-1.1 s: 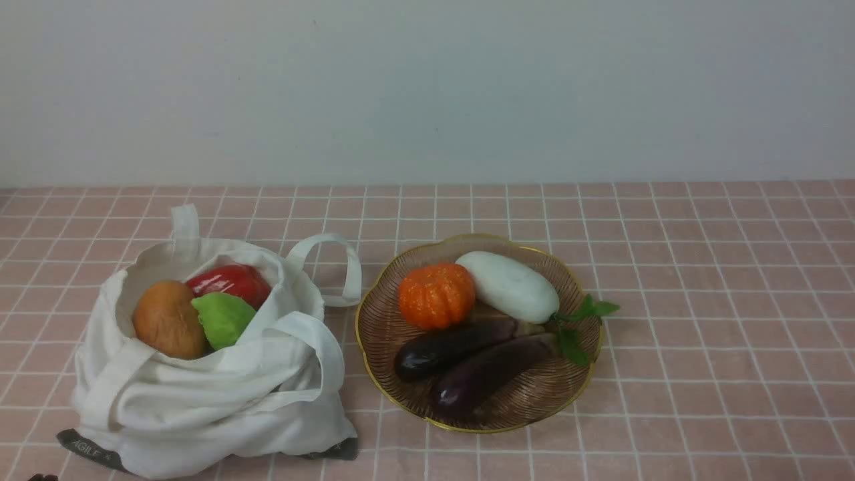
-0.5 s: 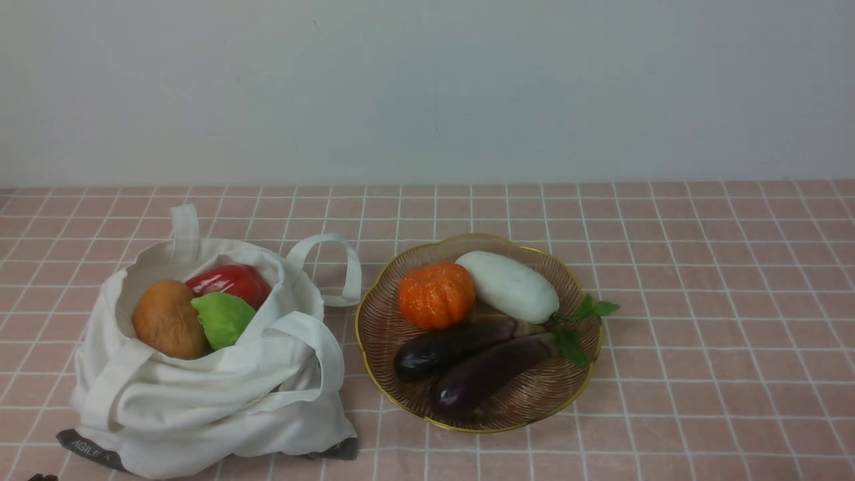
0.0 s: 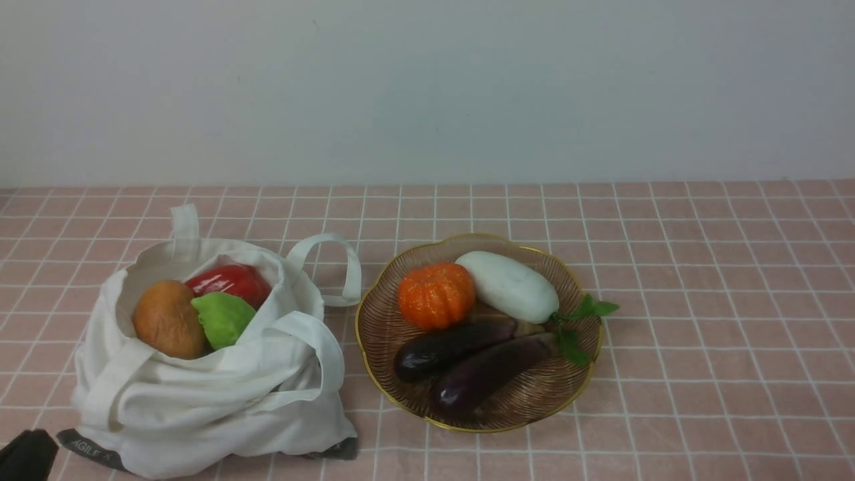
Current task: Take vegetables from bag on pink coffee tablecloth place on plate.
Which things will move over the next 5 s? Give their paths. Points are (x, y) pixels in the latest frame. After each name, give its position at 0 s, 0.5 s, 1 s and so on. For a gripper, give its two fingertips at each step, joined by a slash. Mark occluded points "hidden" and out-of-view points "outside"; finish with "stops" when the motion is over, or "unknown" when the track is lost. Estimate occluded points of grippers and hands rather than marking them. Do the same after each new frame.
green bitter gourd: (228, 326) (228, 326) (228, 326) (228, 326) (228, 326) (268, 314) (366, 285) (464, 256) (503, 276) (497, 306) (489, 321)
robot's left gripper: (45, 452)/(45, 452) outside (105, 286)/(105, 286) (183, 284)/(186, 284) (183, 294)/(224, 301) (211, 313)/(240, 317) (175, 201)/(208, 208) (393, 134)/(425, 141) (475, 268)/(503, 276) (436, 254)/(477, 272) (214, 75)/(219, 77)

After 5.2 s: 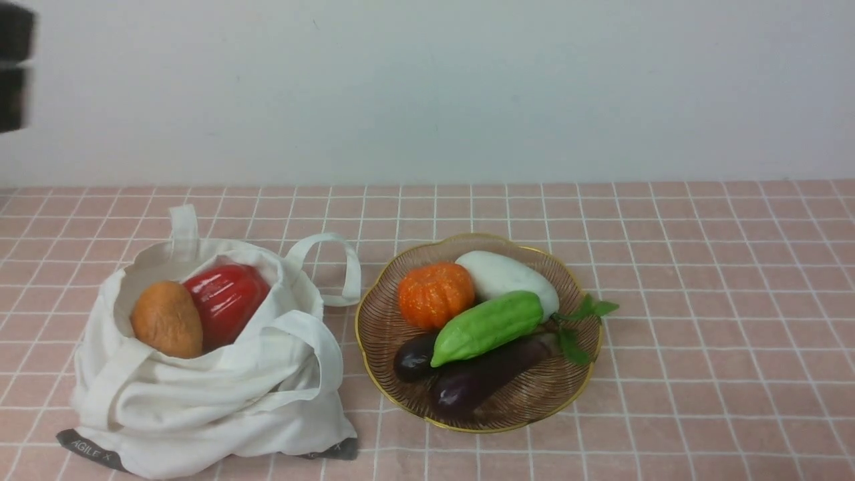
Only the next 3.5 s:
robot's left gripper: (11, 27)/(11, 27) outside outside outside outside outside stops

